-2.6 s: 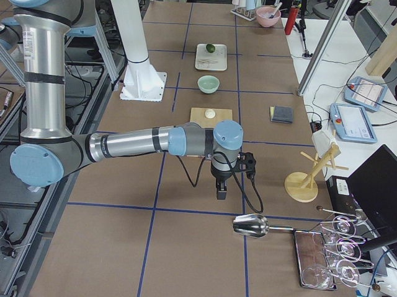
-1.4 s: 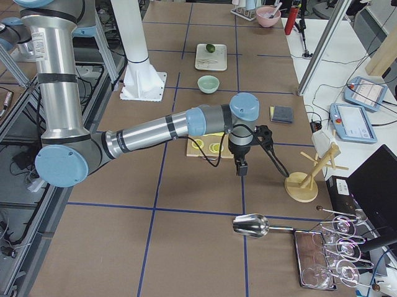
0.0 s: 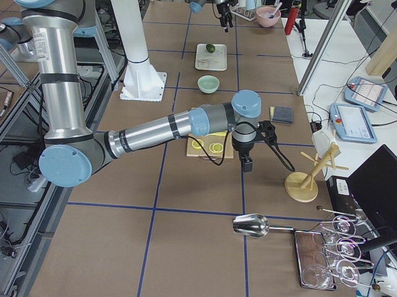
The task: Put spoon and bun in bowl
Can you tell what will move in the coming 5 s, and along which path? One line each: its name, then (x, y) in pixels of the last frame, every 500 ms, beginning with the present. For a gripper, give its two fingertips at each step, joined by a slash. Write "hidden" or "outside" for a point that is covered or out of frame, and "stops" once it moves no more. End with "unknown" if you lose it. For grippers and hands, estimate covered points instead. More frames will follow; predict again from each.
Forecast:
white spoon: (208, 61) (208, 61) (208, 61) (208, 61) (208, 61) (208, 61) (208, 61) (208, 61) (209, 63) (209, 70) (210, 78)
robot's left gripper: (231, 31)/(227, 35) (221, 48)/(220, 54) (216, 58)/(216, 63) (216, 58)/(216, 63) (215, 58)/(215, 63) (214, 59)/(214, 64) (214, 61)/(214, 63) (214, 60)/(215, 61) (218, 62)/(219, 63) (218, 71)/(220, 72) (215, 76)/(216, 77)

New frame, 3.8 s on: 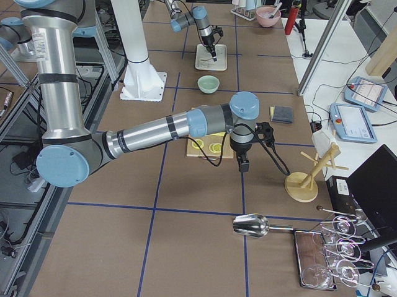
white spoon: (208, 60) (209, 68) (210, 76) (210, 82) (211, 81) (211, 81) hidden hidden hidden (212, 80) (212, 80)
robot's left gripper: (216, 60)/(217, 61) (220, 68)/(221, 69) (215, 75)/(217, 76) (213, 74)/(217, 77) (220, 56)/(221, 63) (242, 27)/(237, 35) outside/(239, 2) outside stops
robot's right gripper: (237, 150)/(241, 170) (236, 150)/(241, 169) (236, 149)/(241, 169) (236, 149)/(241, 169) (237, 141)/(243, 160) (236, 127)/(244, 145) (233, 115)/(240, 131) (227, 104)/(232, 118) (215, 104)/(217, 116) (209, 106)/(211, 115) (209, 111)/(210, 116)

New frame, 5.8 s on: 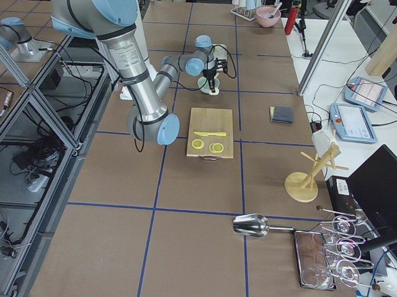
round white bun: (213, 92) (212, 88) (210, 84) (210, 85) (210, 86) (210, 88) hidden hidden (210, 88) stops
robot's right gripper: (213, 91)/(213, 93) (211, 80)/(211, 81) (210, 78)/(210, 84) (210, 74)/(210, 83) (215, 72)/(216, 81) (236, 83)/(240, 93) (254, 115)/(262, 129) (242, 165)/(250, 183) (224, 193)/(226, 215) (219, 198)/(220, 220) (219, 192)/(220, 214)

